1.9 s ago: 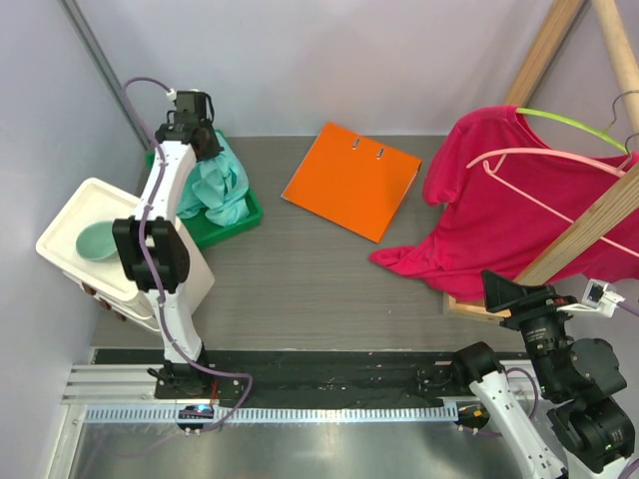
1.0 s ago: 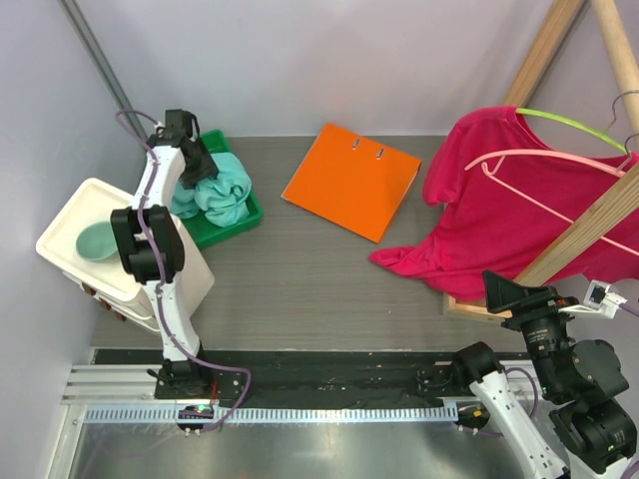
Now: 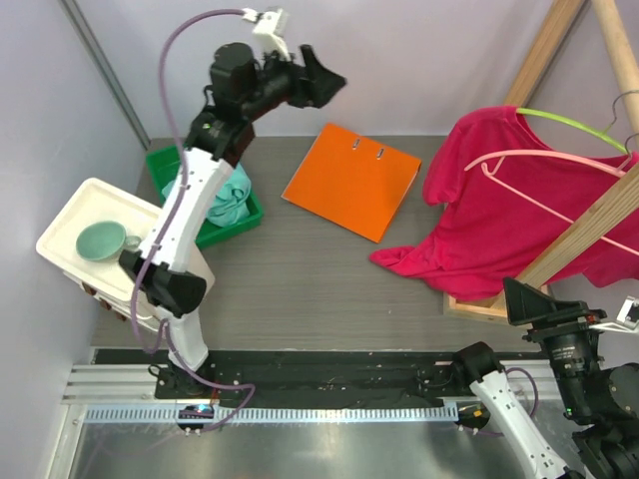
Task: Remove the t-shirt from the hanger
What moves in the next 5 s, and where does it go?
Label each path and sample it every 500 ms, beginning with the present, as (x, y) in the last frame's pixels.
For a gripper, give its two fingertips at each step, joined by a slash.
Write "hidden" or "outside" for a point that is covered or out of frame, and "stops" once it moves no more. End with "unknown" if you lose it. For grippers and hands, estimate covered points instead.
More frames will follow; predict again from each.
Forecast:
red t-shirt: (519, 208) (519, 208) (519, 208) (519, 208) (519, 208) (519, 208) (519, 208) (519, 208) (540, 205) (523, 192) (481, 191)
lime green hanger: (569, 143) (569, 143) (569, 143) (569, 143) (569, 143) (569, 143) (569, 143) (571, 142) (586, 115) (569, 106) (505, 110)
robot's left gripper: (322, 77)/(346, 81) (402, 162)/(422, 178) (367, 224)/(387, 243) (332, 260)/(351, 273) (306, 274)/(322, 283) (311, 277)/(328, 286) (317, 274)/(335, 282) (322, 278)/(341, 285) stops
robot's right gripper: (508, 277)/(522, 283) (488, 248)/(512, 251) (447, 192)/(472, 194) (366, 169)/(394, 169) (370, 131)/(406, 146) (468, 89)/(502, 126) (500, 79)/(525, 117) (536, 90)/(551, 123) (537, 102)/(538, 103) (513, 90)/(513, 92) (449, 128)/(449, 129)

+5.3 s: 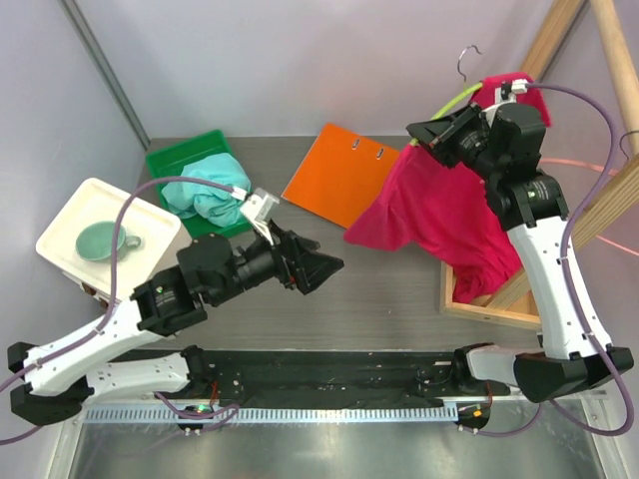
red t-shirt: (455, 192) (442, 193) (423, 209) (406, 225) (422, 219) (424, 223) (419, 228) (410, 233) (404, 240) (407, 242) (412, 241)
lime green hanger: (465, 113) (451, 114) (447, 124) (444, 132) (449, 124) (448, 129) (439, 139) (425, 150) (413, 177) (415, 205) (422, 221)
robot's left gripper: (321, 246)/(343, 261) (366, 219)/(393, 242) (351, 248)/(351, 248) (292, 262)/(292, 262) (296, 261)/(311, 269) (347, 216)/(376, 242) (362, 223)/(362, 223) (323, 250)/(323, 250) (330, 245)/(330, 245) (349, 207)/(349, 207) (354, 201)/(354, 201)
robot's right gripper: (411, 126)/(412, 127) (408, 130)/(408, 131) (408, 130)/(408, 131) (404, 134)/(405, 135) (411, 120)/(411, 121) (411, 129)/(411, 130) (415, 138)/(415, 139) (415, 139)/(414, 140) (399, 157)/(398, 158) (405, 194)/(405, 195) (419, 197)/(418, 199)

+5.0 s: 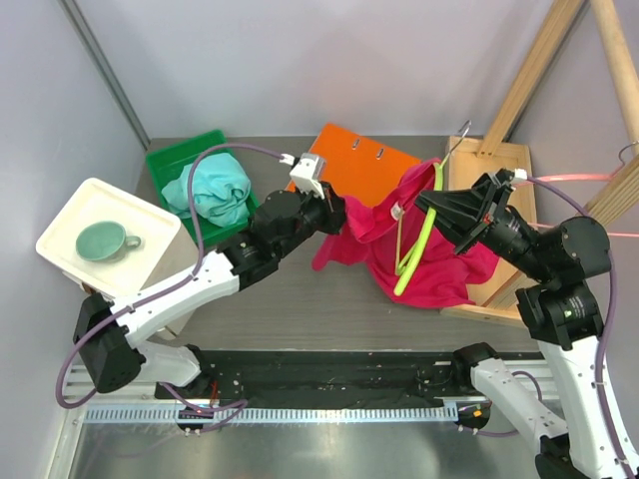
red t-shirt: (411, 241) (419, 247) (425, 247) (427, 249) (421, 259) (413, 271) (409, 270) (407, 272) (402, 276) (396, 280) (395, 280)
lime green hanger: (421, 221) (431, 222) (442, 226) (450, 222) (456, 195) (467, 156) (498, 135) (525, 126) (548, 122) (559, 124) (560, 134)
robot's left gripper: (354, 202)/(354, 202) (372, 216)/(372, 216) (389, 224)/(389, 224) (393, 210)/(393, 210) (374, 253)/(374, 253) (361, 286)/(361, 286) (350, 294)/(350, 294) (351, 295)/(351, 295) (336, 291)/(336, 291) (329, 293)/(329, 293) (325, 293)/(325, 293)
robot's right gripper: (419, 197)/(418, 199) (427, 203)/(426, 204) (441, 190)/(440, 192) (459, 200)/(457, 201) (443, 161)/(442, 162) (437, 141)/(437, 143) (443, 121)/(444, 122) (481, 96)/(481, 98) (498, 87)/(498, 88) (526, 87)/(525, 88) (526, 102)/(526, 103)

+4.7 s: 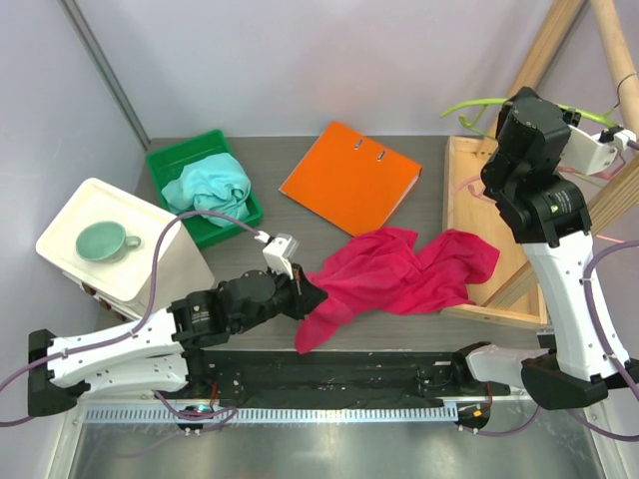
red t-shirt: (395, 280) (395, 280) (396, 280) (396, 280) (392, 279) (333, 283) (307, 305) (304, 317) (306, 320) stops
lime green hanger: (561, 127) (559, 140) (558, 145) stops
robot's left gripper: (326, 293)/(326, 293) (325, 293)/(325, 293) (326, 295)/(326, 295) (332, 297)/(332, 297) (324, 283)/(324, 283) (216, 245)/(216, 245) (268, 241)/(268, 241) (346, 264)/(346, 264) (282, 298)/(285, 298) (255, 319)/(290, 316) (262, 333)/(295, 326)
robot's right gripper: (529, 91)/(529, 93) (523, 105)/(520, 114) (525, 90)/(517, 130) (499, 116)/(506, 160) (463, 163)/(486, 190) (430, 211)/(450, 200) (416, 226)/(436, 211) (423, 230)/(445, 215) (413, 231)/(435, 219) stops

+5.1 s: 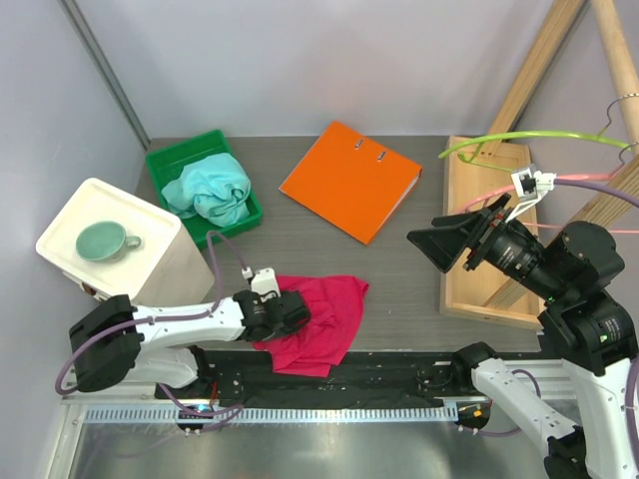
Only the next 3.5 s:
red t-shirt: (310, 322) (279, 259) (248, 195) (209, 160) (211, 181) (215, 198) stops
robot's left gripper: (268, 330)/(289, 324) (287, 285)/(287, 285) (237, 172)/(238, 172) (191, 128)/(192, 128) (203, 151)/(204, 151) (208, 182)/(209, 182) (189, 188)/(218, 176) (167, 154)/(201, 139)
robot's right gripper: (410, 232)/(432, 220) (410, 234)/(432, 222) (403, 228)/(427, 217) (397, 223)/(420, 214) (392, 222)/(415, 215) stops

